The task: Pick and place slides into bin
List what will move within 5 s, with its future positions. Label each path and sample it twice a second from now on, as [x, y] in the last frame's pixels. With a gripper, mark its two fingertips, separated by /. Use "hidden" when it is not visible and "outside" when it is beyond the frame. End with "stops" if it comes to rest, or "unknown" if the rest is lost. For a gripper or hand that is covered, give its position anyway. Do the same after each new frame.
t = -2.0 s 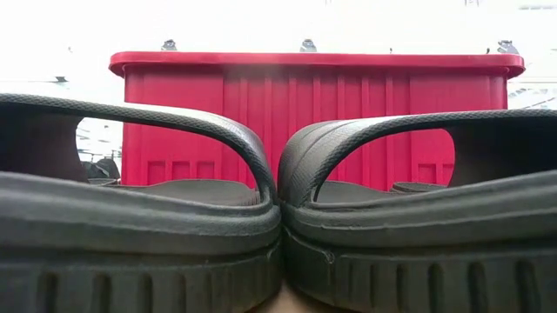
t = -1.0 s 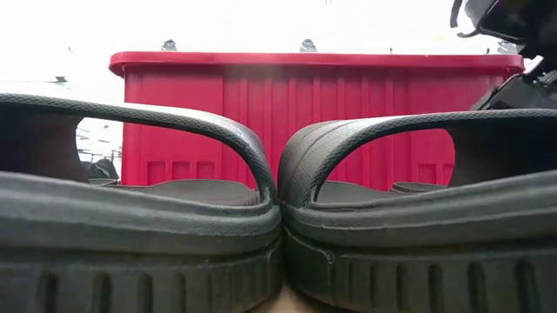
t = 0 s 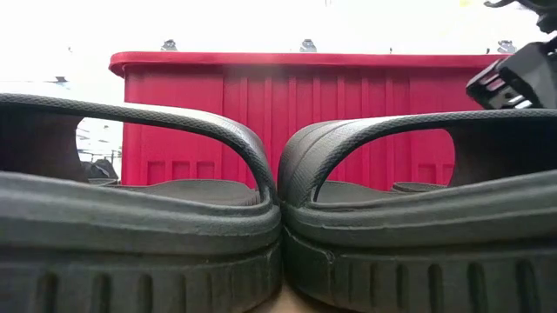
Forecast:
black slide sandal: [509, 190] [522, 181] [531, 139] [527, 30] hidden [446, 3] hidden hidden hidden hidden hidden
robot's right gripper: outside outside outside outside outside outside [331, 46]/[331, 46] [296, 80]/[296, 81] [295, 126]/[295, 126] [299, 154]/[299, 154] [303, 158]/[302, 160]

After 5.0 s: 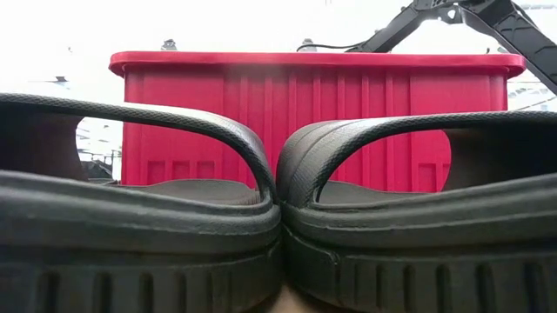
robot's left gripper: outside outside outside outside outside outside outside outside [349, 83]/outside [386, 164]/[418, 55] [411, 135]/[419, 99]
robot's right gripper: [303, 158]/[302, 160] [305, 161]/[301, 167] [304, 140]/[300, 145] outside outside outside outside stops

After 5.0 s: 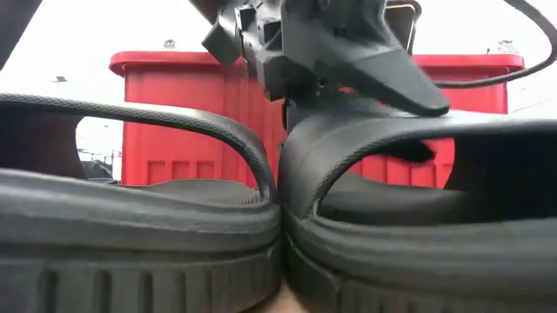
black slide sandal: [423, 219] [315, 24] hidden hidden [202, 10] [207, 47] hidden hidden hidden hidden hidden
robot's left gripper: [411, 135]/[419, 99] outside outside outside outside [229, 86]/[229, 86] [237, 145]/[237, 145] [247, 159]/[247, 159] [249, 165]/[247, 164] [246, 170]/[242, 168] [252, 169]/[249, 167]

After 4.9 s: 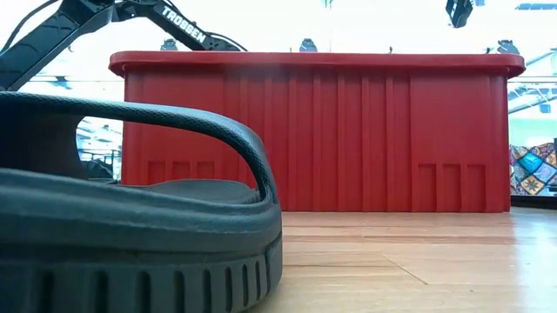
robot's left gripper: [251, 170]/[248, 168] [257, 170]/[253, 165] [254, 165]/[245, 160] [251, 102]/[250, 101] outside outside outside outside outside outside outside

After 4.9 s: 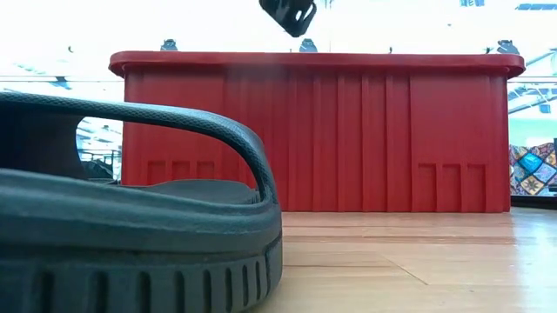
black slide sandal: [135, 210] [135, 210] [135, 210] [221, 96] [290, 4] hidden [412, 24] hidden hidden hidden hidden
robot's right gripper: outside [206, 43]/[205, 108] [202, 77]/[202, 151] [207, 94]/[206, 99] outside outside [396, 16]/[396, 16] [388, 55]/[388, 55] [421, 106]/[421, 106] [406, 124]/[405, 124] [410, 126]/[407, 129]

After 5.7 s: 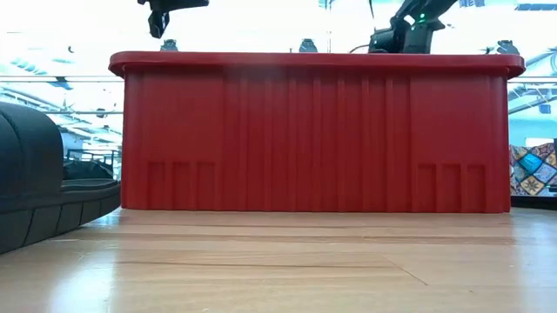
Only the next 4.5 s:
black slide sandal: [40, 181] [40, 181] [40, 181] [40, 181] [40, 181] [40, 181] [40, 181] [40, 181] [37, 108] hidden
robot's left gripper: outside outside [208, 0]/outside outside outside outside outside outside outside outside
robot's right gripper: [404, 122]/[397, 124] [359, 18]/[358, 20] outside outside outside outside outside outside outside outside

